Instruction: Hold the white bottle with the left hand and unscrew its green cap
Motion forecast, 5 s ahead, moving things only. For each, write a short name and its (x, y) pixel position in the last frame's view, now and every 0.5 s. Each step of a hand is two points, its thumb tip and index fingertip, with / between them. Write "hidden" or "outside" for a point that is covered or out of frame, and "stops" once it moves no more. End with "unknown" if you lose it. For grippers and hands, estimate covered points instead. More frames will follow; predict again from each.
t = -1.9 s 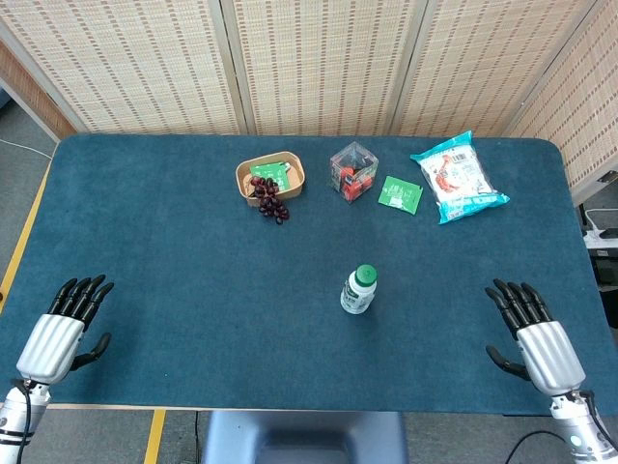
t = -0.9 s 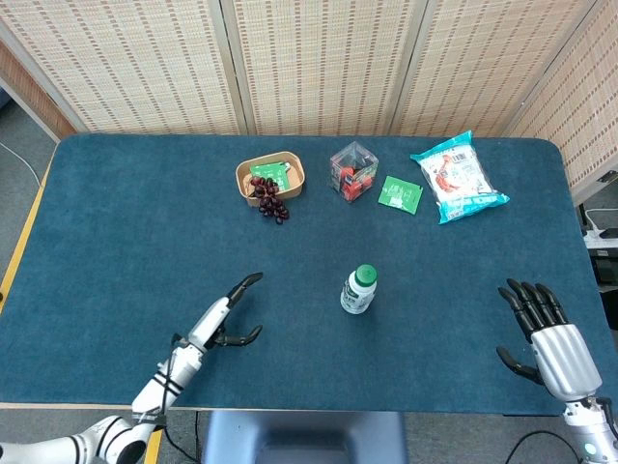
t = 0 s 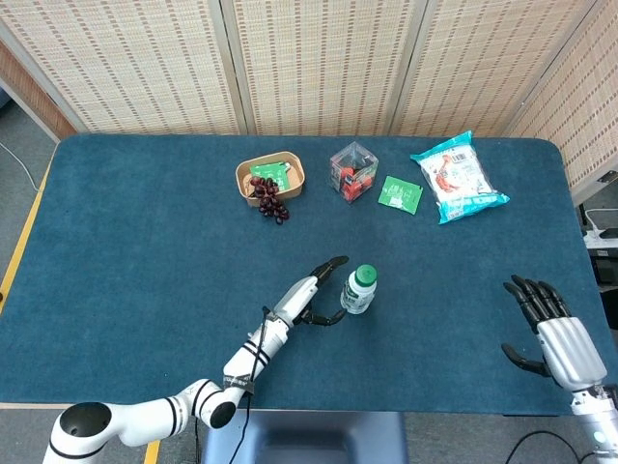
white bottle: (358, 292) (362, 291) (364, 291) (357, 289) (331, 288) (312, 291) (304, 293) stops
green bottle cap: (366, 275) (375, 276) (375, 279) (363, 272) (335, 271) (316, 274) (309, 276) (309, 275) (308, 274) (311, 278) (314, 279)
left robot hand: (345, 310)/(348, 258) (365, 317)/(371, 262) (373, 307)/(379, 264) (369, 302)/(359, 263) (345, 299)/(330, 261) (325, 302)/(311, 264) (317, 304)/(303, 266) (316, 304)/(303, 266) (317, 303)/(302, 266) (317, 305)/(304, 268) (318, 305)/(307, 270)
right robot hand: (502, 344)/(504, 283) (510, 339)/(514, 277) (511, 340)/(515, 277) (500, 337)/(501, 275) (454, 333)/(438, 272) (416, 331)/(386, 275) (390, 323)/(354, 271) (366, 314)/(328, 266) (350, 311)/(315, 263) (339, 316)/(301, 267) (344, 309)/(308, 259)

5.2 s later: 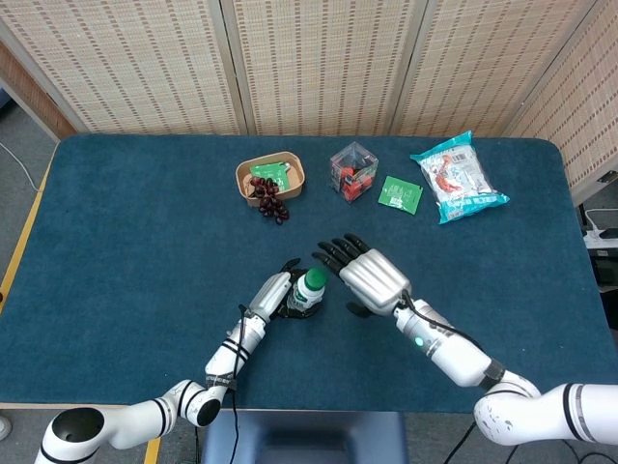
white bottle: (306, 292) (309, 292) (310, 291) (311, 289) (310, 290) (307, 291) (308, 290) (308, 292) (308, 290) (296, 282) (294, 284)
green bottle cap: (316, 278) (322, 278) hidden (324, 276) (322, 276) (318, 276) (318, 277) (324, 283) (338, 304) (384, 374) (385, 383)
left robot hand: (319, 305)/(308, 271) (321, 306)/(313, 271) (321, 306)/(312, 271) (321, 305)/(312, 271) (320, 305)/(311, 271) (319, 305)/(309, 271) (319, 306)/(309, 271) (319, 306)/(310, 271) (319, 305)/(309, 271) (308, 297)/(294, 262) (306, 300)/(298, 256)
right robot hand: (348, 305)/(313, 254) (351, 312)/(315, 261) (343, 320)/(301, 269) (349, 306)/(314, 256) (347, 306)/(314, 259) (334, 310)/(305, 268) (330, 299)/(307, 261) (323, 291)/(306, 262) (323, 289)/(313, 265) (352, 282)/(331, 239) (363, 282)/(340, 227)

